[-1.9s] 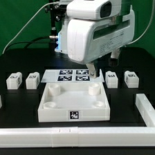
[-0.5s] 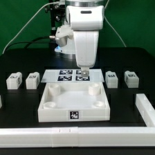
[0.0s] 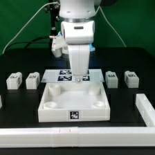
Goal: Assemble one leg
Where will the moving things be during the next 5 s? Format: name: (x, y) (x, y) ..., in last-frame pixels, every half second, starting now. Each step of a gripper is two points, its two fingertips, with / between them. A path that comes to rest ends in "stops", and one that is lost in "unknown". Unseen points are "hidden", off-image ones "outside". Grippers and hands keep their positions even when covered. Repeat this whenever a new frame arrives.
white square tabletop: (74, 102) (74, 102) (75, 103) (75, 104) (81, 106) (95, 109) (109, 112) (108, 112) stops
gripper: (80, 81)/(79, 70) (74, 95)/(73, 84) (73, 91)/(73, 88) (73, 90)/(73, 89) (74, 90)/(74, 89) (92, 95)/(92, 94) (104, 98)/(104, 97) (102, 100)/(102, 97) (103, 104)/(100, 93) (102, 104)/(100, 92) (114, 88)/(119, 78)

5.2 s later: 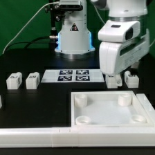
white table leg with tags: (132, 79) (132, 79) (132, 79) (132, 79) (132, 79) (132, 79) (132, 79) (131, 79) (130, 79) (130, 71) (127, 55)
gripper: (122, 84)/(133, 76) (132, 81)/(153, 75) (130, 79)/(152, 75) (123, 76)/(145, 73) (123, 76)/(145, 73) (125, 77)/(145, 75) (122, 80)/(142, 78) (128, 80)/(136, 78) (128, 80)/(136, 78) (127, 75)/(136, 74) (123, 54)/(134, 51)

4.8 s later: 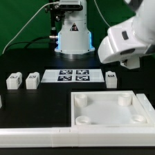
white table leg with tags: (129, 61) (122, 46) (120, 50) (117, 54) (126, 61) (134, 68) (138, 86) (139, 89) (140, 94) (140, 99) (140, 103)
gripper: (126, 62)/(135, 60) (116, 45)/(127, 43) (112, 45)/(123, 44) (110, 48)/(123, 47) (118, 54)/(131, 53) (126, 62)/(139, 60) (130, 79)/(144, 77) (131, 84)/(145, 82) (131, 92)/(145, 90) (130, 99)/(144, 96) (132, 99)/(145, 97)

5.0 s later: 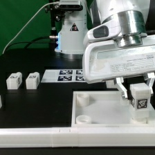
gripper: (132, 99)/(145, 97) (123, 101)/(153, 96) (123, 101)/(153, 96) (126, 88)/outside (128, 92)/outside (125, 92)/outside (124, 95)/outside (128, 98)/(152, 94) (132, 96)/(147, 97) (140, 95)/(149, 100) (143, 96)/(150, 101)

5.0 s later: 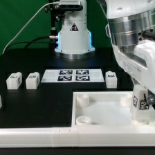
white table leg with tags: (141, 104) (143, 105) (144, 105) (143, 105) (139, 104) (138, 103) (140, 104) stops
gripper: (143, 96)/(150, 101) (133, 95)/outside (130, 98)/outside (131, 99)/outside (137, 97)/(151, 99) (142, 96)/(151, 101) (133, 95)/outside (127, 98)/outside (127, 101)/outside (132, 99)/(148, 98) (134, 99)/(147, 102)

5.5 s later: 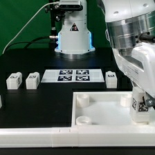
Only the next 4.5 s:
white table leg with tags: (140, 106) (140, 106) (140, 106) (140, 106) (139, 106) (137, 106) (137, 106) (137, 106) (137, 106) (139, 106)
gripper: (142, 99)/(149, 104) (131, 97)/(154, 104) (124, 100)/outside (125, 102)/(154, 98) (131, 101)/(146, 99) (130, 101)/(145, 101) (130, 101)/(145, 101) (131, 101)/(146, 101) (132, 100)/(145, 102) (134, 99)/(146, 102)

